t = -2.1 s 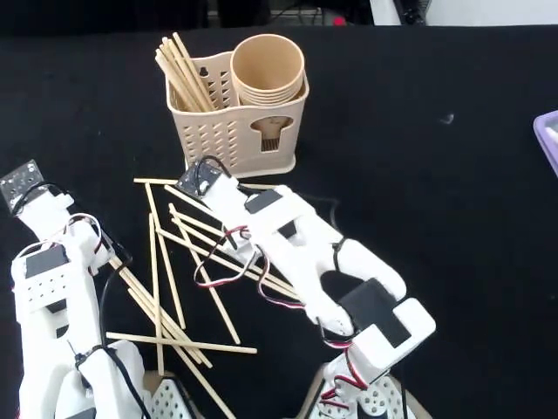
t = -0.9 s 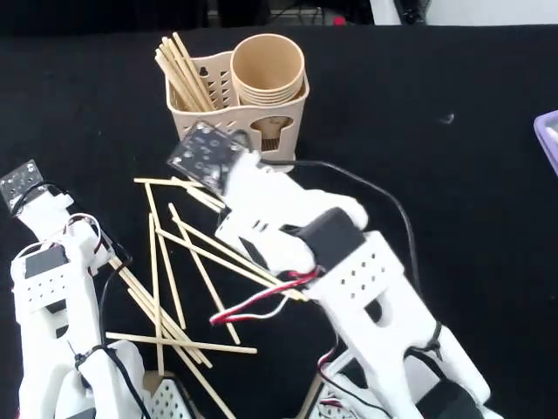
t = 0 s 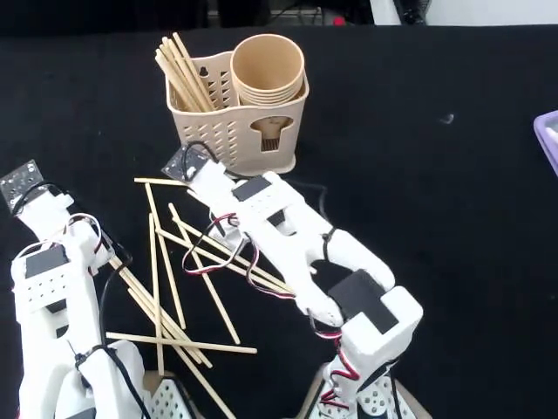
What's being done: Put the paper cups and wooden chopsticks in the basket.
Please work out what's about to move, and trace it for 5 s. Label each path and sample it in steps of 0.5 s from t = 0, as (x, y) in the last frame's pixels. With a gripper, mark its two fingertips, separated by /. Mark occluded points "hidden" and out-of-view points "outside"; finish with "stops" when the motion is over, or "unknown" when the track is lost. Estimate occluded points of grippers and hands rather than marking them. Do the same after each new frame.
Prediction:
wooden chopstick: (235, 219) (237, 215) (233, 220) (229, 224) (228, 223) (228, 221) (228, 223) (228, 225) (224, 216) (192, 161) (154, 82)
wooden chopstick: (251, 230) (250, 232) hidden hidden (250, 234) (248, 239) (247, 241) (247, 240) (243, 229) (211, 177) (172, 101)
right gripper: (230, 227)/(242, 215) (235, 221)/(242, 214) (238, 227)/(244, 219) (240, 232)/(246, 224) (237, 236)/(248, 224) (235, 233)/(243, 223) (231, 233)/(241, 222) (230, 232)/(237, 223) (226, 221)/(231, 215) (196, 169)/(202, 163) (151, 82)/(158, 76)

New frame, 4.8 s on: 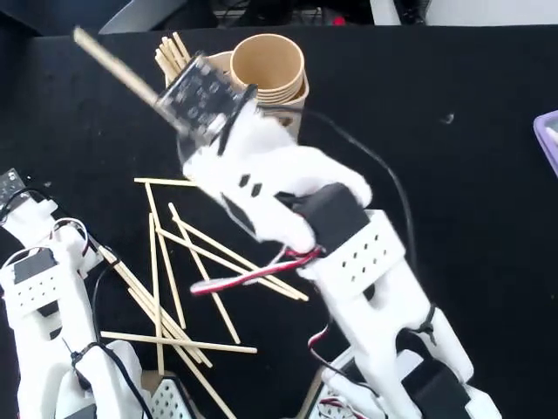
wooden chopstick: (152, 99) (157, 57) (189, 48) (194, 79) (193, 100) stops
wooden chopstick: (171, 118) (173, 75) (197, 66) (195, 92) (190, 109) stops
wooden chopstick: (208, 184) (208, 184) (208, 184) (208, 184) (208, 184) (208, 184) (212, 185) (216, 186) (216, 188) (214, 189) (221, 194)
wooden chopstick: (165, 255) (165, 255) (165, 255) (165, 255) (165, 255) (165, 255) (165, 255) (165, 255) (165, 256) (166, 258) (170, 269)
left gripper: (85, 262)/(97, 253) (85, 262)/(97, 253) (85, 262)/(97, 253) (85, 262)/(97, 253) (91, 246)/(110, 236) (102, 219)/(131, 207) (111, 196)/(144, 186) (119, 184)/(151, 175) (123, 184)/(150, 175) (122, 187)/(143, 180) (117, 202)/(153, 194)
right gripper: (160, 112)/(167, 106) (136, 37)/(145, 31) (174, 25)/(185, 21) (191, 39)/(215, 31) (230, 105)/(260, 95) (287, 201)/(312, 192) (311, 242)/(335, 233) stops

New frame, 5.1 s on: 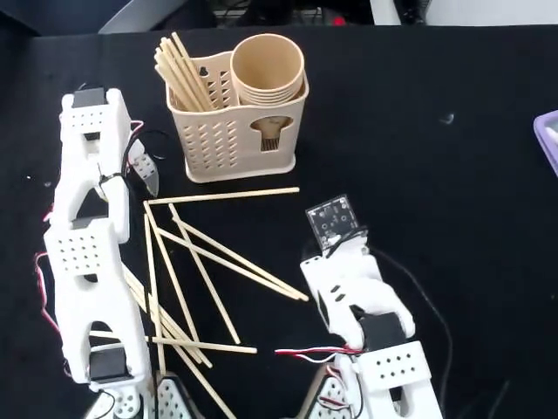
wooden chopstick: (241, 258) (241, 258) (241, 258) (241, 258) (241, 258) (240, 259) (236, 264) (235, 257) (244, 228) (249, 183) (242, 70)
wooden chopstick: (228, 264) (227, 265) (227, 265) (227, 265) (227, 265) (227, 265) (226, 267) (229, 257) (237, 227) (243, 180) (235, 65)
left gripper: (116, 205)/(156, 197) (115, 210)/(160, 205) (108, 230)/(149, 224) (103, 258)/(133, 247) (119, 267)/(137, 260) (124, 271)/(139, 264) stops
right gripper: (311, 243)/(336, 234) (311, 243)/(336, 234) (302, 249)/(325, 238) (283, 260)/(305, 245) (254, 270)/(271, 252) (234, 275)/(247, 256) (229, 273)/(238, 260) (231, 261)/(237, 254) (238, 232)/(245, 224) (241, 183)/(251, 176) (226, 58)/(244, 51)

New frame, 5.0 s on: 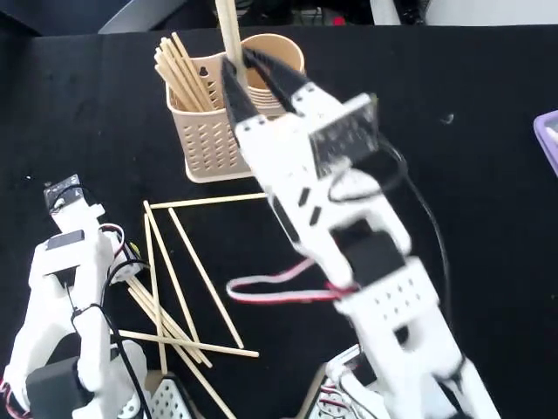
wooden chopstick: (226, 199) (226, 199) (226, 199) (226, 199) (226, 199) (226, 199) (226, 199) (226, 200) (225, 205) (225, 209) (222, 225)
wooden chopstick: (242, 70) (205, 44) (196, 61) (214, 92) (212, 93) stops
wooden chopstick: (235, 65) (199, 40) (191, 58) (200, 94) stops
left gripper: (124, 271)/(139, 264) (124, 271)/(139, 264) (124, 271)/(139, 264) (124, 271)/(139, 264) (124, 271)/(139, 264) (124, 271)/(139, 264) (124, 271)/(139, 264) (124, 271)/(139, 264) (123, 272)/(139, 265) (116, 274)/(132, 266) (110, 276)/(126, 266)
right gripper: (226, 58)/(244, 51) (189, 23)/(207, 17) (187, 61)/(200, 57) (191, 72)/(223, 58) (200, 142)/(224, 126) (208, 205)/(223, 187) (209, 220)/(216, 197) (212, 214)/(215, 193) (213, 213)/(215, 199) (209, 213)/(211, 203) (203, 225)/(206, 217)

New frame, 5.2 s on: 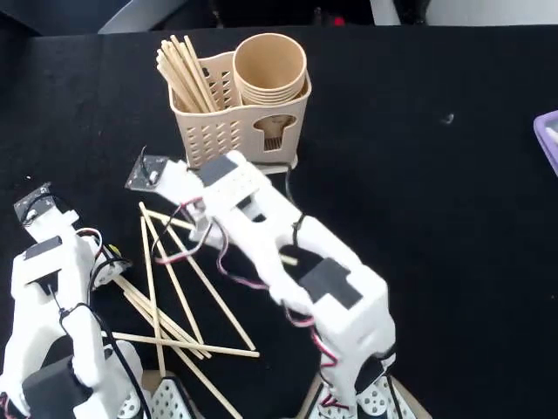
wooden chopstick: (221, 236) (212, 253) (209, 261) (208, 263) (212, 272) (213, 277) (206, 262) (204, 248) (210, 264) (215, 274) (218, 275)
wooden chopstick: (208, 285) (207, 285) (208, 286) (208, 286) (213, 285) (215, 281) (212, 274) (219, 282) stops
wooden chopstick: (172, 273) (172, 273) (172, 273) (171, 274) (166, 277) (161, 281) stops
right gripper: (201, 233)/(204, 225) (187, 250)/(195, 236) (181, 260)/(192, 243) (182, 262)/(193, 246) (187, 265)/(194, 254) (188, 266)/(193, 258) (182, 255)/(187, 246) (186, 243)/(192, 235) (186, 260)/(195, 246) (188, 270)/(198, 254) (192, 270)/(201, 258)

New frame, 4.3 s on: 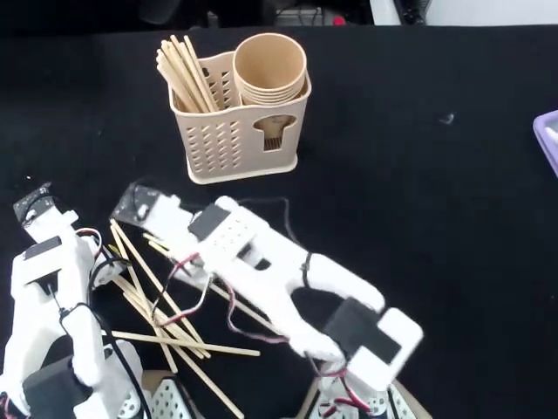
wooden chopstick: (214, 273) (216, 274) (219, 275) (220, 265) (213, 210) (202, 147) (177, 51) (209, 41) (214, 76) (214, 94) (214, 94)
wooden chopstick: (215, 288) (218, 286) (222, 283) (224, 271) (225, 223) (219, 165) (187, 67) (215, 53) (221, 78) (223, 89) (223, 87)
left gripper: (110, 276)/(126, 266) (110, 276)/(126, 266) (110, 276)/(126, 266) (110, 276)/(126, 266) (110, 276)/(126, 266) (110, 276)/(126, 266) (110, 276)/(126, 266) (110, 276)/(126, 266) (110, 276)/(126, 266) (94, 273)/(109, 263) (66, 269)/(81, 258)
right gripper: (186, 271)/(197, 253) (190, 270)/(200, 256) (195, 269)/(202, 259) (199, 259)/(204, 252) (200, 207)/(206, 200) (193, 143)/(201, 136) (157, 30)/(167, 23) (190, 5)/(208, 5) (189, 54)/(219, 44) (179, 165)/(207, 148) (167, 301)/(180, 281)

